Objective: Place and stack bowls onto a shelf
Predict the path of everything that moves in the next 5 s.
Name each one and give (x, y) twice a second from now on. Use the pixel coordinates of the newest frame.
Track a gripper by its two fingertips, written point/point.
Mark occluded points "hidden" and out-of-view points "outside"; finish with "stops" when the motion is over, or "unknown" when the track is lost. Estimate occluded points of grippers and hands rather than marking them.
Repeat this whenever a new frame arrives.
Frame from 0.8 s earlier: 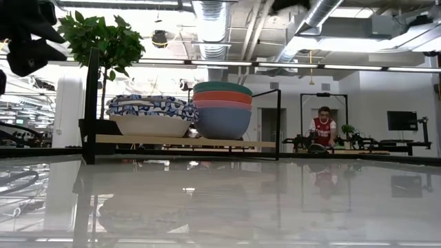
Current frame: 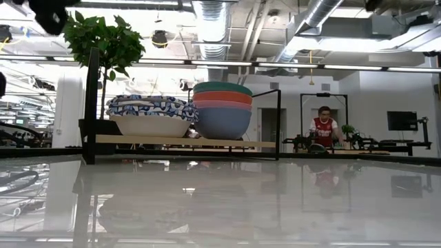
robot's left gripper: (83, 6)/outside (81, 16)/(71, 1) (81, 49)/(70, 33) (72, 38)/(55, 20) (74, 40)/(58, 23) stops
robot's right gripper: outside (353, 5)/(351, 9) (352, 37)/(350, 40) (353, 59)/(351, 61) (353, 63)/(351, 65) stops

